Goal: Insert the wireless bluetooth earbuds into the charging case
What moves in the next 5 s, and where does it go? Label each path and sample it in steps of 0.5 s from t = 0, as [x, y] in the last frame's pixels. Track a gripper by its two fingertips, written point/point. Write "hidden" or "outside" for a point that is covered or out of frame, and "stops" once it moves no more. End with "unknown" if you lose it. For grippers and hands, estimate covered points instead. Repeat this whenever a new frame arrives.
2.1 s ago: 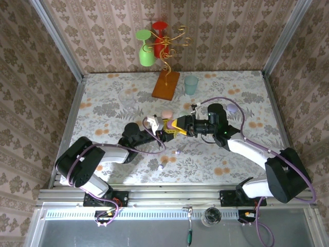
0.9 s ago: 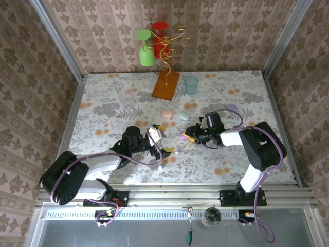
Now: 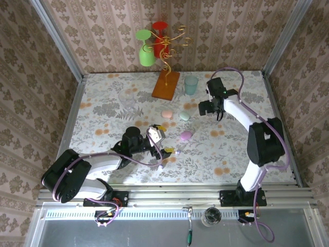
lavender charging case: hidden [232, 108] [232, 108] [231, 110] [228, 111] [218, 111] [208, 113] [197, 115] [192, 116] [183, 118] [185, 122]
robot's left gripper: [166, 131]/[173, 148] [167, 132]/[174, 149] [167, 133]/[174, 150] [167, 134]/[174, 151] [167, 132]/[175, 149] [168, 123]/[181, 136] [181, 117]/[194, 128] [190, 112]/[198, 121] [193, 116]/[196, 119] [181, 119]/[181, 120] [184, 123]/[184, 123]
robot's right gripper: [204, 110]/[222, 107] [218, 107]/[234, 100] [222, 107]/[236, 101] [223, 111]/[233, 108] [225, 112]/[231, 112] [215, 107]/[220, 110] [199, 113]/[203, 117] [193, 114]/[196, 118] [192, 114]/[197, 118] [194, 117]/[199, 116] [186, 118]/[188, 118]

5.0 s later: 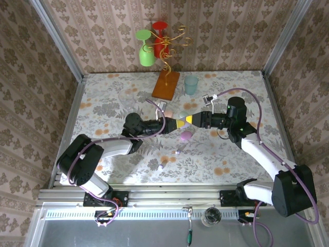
lavender charging case: [185, 122] [185, 123] [185, 122] [187, 116] [184, 117] [182, 117] [181, 118] [181, 118] [181, 118] [181, 121] [178, 127]
robot's left gripper: [184, 123]/[184, 123] [185, 124]/[184, 124] [184, 120]/[184, 121] [172, 117]/[179, 133] [177, 114]/[183, 130] [180, 115]/[185, 127] [182, 115]/[186, 124] [183, 115]/[186, 123] [183, 116]/[186, 122] [183, 122]/[185, 128] [182, 127]/[182, 133]
robot's right gripper: [186, 118]/[188, 118] [186, 118]/[187, 118] [186, 117]/[187, 117] [190, 111]/[190, 113] [186, 112]/[186, 115] [183, 113]/[184, 116] [183, 113]/[184, 116] [183, 113]/[183, 116] [183, 113]/[184, 116] [185, 111]/[189, 117] [180, 130]/[188, 120]

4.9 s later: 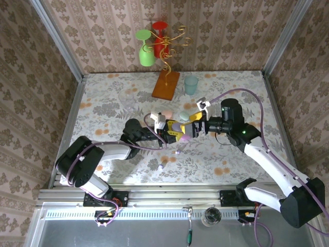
lavender charging case: [178, 127] [178, 127] [177, 127] [175, 127] [173, 126] [173, 127] [173, 127] [171, 125] [169, 122] [162, 117] [158, 116]
robot's left gripper: [182, 127]/[182, 133] [181, 128]/[182, 133] [180, 131]/[181, 137] [177, 129]/[178, 135] [175, 128]/[176, 134] [176, 131]/[175, 137] [176, 128]/[176, 138] [176, 129]/[176, 136] [174, 127]/[175, 133] [164, 117]/[165, 123] [160, 118]/[162, 123]
robot's right gripper: [181, 126]/[189, 118] [181, 130]/[190, 119] [181, 123]/[191, 114] [180, 123]/[189, 113] [179, 127]/[186, 117] [174, 123]/[174, 123] [175, 123]/[176, 122] [175, 123]/[176, 122] [176, 126]/[183, 116] [186, 133]/[194, 133] [181, 149]/[186, 152]

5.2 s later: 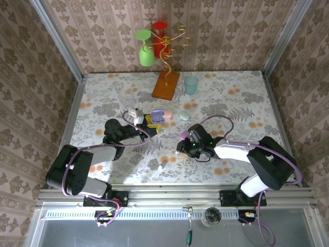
lavender charging case: [158, 117] [158, 117] [159, 119] [161, 123] [163, 125] [164, 126] [165, 127] [166, 128] [166, 128] [166, 128] [164, 126]
robot's left gripper: [160, 119]/[162, 124] [160, 119]/[161, 124] [160, 119]/[162, 125] [162, 123]/[164, 130] [166, 127]/[168, 133] stops
robot's right gripper: [178, 149]/[182, 151] [177, 150]/[180, 152] [182, 146]/[184, 146] [190, 134]/[192, 133] [185, 127]/[188, 126] [173, 129]/[175, 127] [170, 129]/[172, 127] [169, 130]/[171, 128] [171, 130]/[173, 128] [168, 131]/[172, 127] [168, 130]/[176, 122]

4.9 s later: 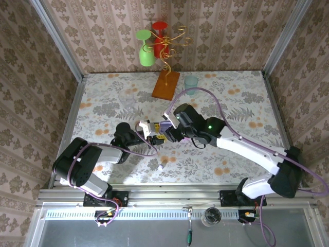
lavender charging case: [166, 127] [158, 121] [151, 116] [151, 116] [152, 117] [152, 117] [155, 119] [162, 123] [168, 127] stops
small purple earbud: hidden [160, 123] [154, 118] [154, 119] [155, 119] [155, 119] [158, 121] [165, 126] [170, 130] hidden hidden
robot's left gripper: [167, 128]/[169, 134] [159, 122]/[162, 127] [152, 117]/[155, 122] [153, 118]/[156, 123] [153, 118]/[156, 123] [153, 118]/[156, 124] [156, 119]/[159, 124] [163, 124]/[166, 130] [168, 127]/[171, 133] stops
robot's right gripper: [167, 132]/[174, 124] [174, 135]/[184, 130] [164, 158]/[172, 156] [160, 165]/[165, 164] [159, 166]/[163, 165] [159, 166]/[162, 165] [170, 145]/[173, 144] [172, 128]/[175, 127] [167, 127]/[170, 126] [165, 128]/[168, 127] [164, 127]/[167, 127]

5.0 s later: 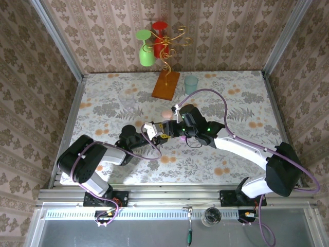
lavender charging case: [168, 127] [168, 128] [168, 129] [167, 129] [167, 127] [166, 119] [167, 118] [171, 118] [189, 120] [202, 129] [204, 132]
robot's left gripper: [168, 127]/[171, 133] [168, 126]/[170, 132] [169, 128]/[171, 135] [169, 129]/[171, 136] [167, 126]/[170, 132] [168, 117]/[171, 123] [169, 116]/[171, 122] [168, 112]/[173, 125] [164, 121]/[171, 139] [165, 126]/[171, 144] [165, 131]/[170, 148]
robot's right gripper: [163, 127]/[167, 127] [167, 126]/[172, 125] [172, 121]/[177, 120] [169, 122]/[175, 120] [175, 121]/[184, 120] [170, 118]/[175, 122] [169, 117]/[170, 119] [172, 116]/[173, 118] [194, 119]/[196, 121] [204, 128]/[206, 131] [207, 131]/[209, 134]

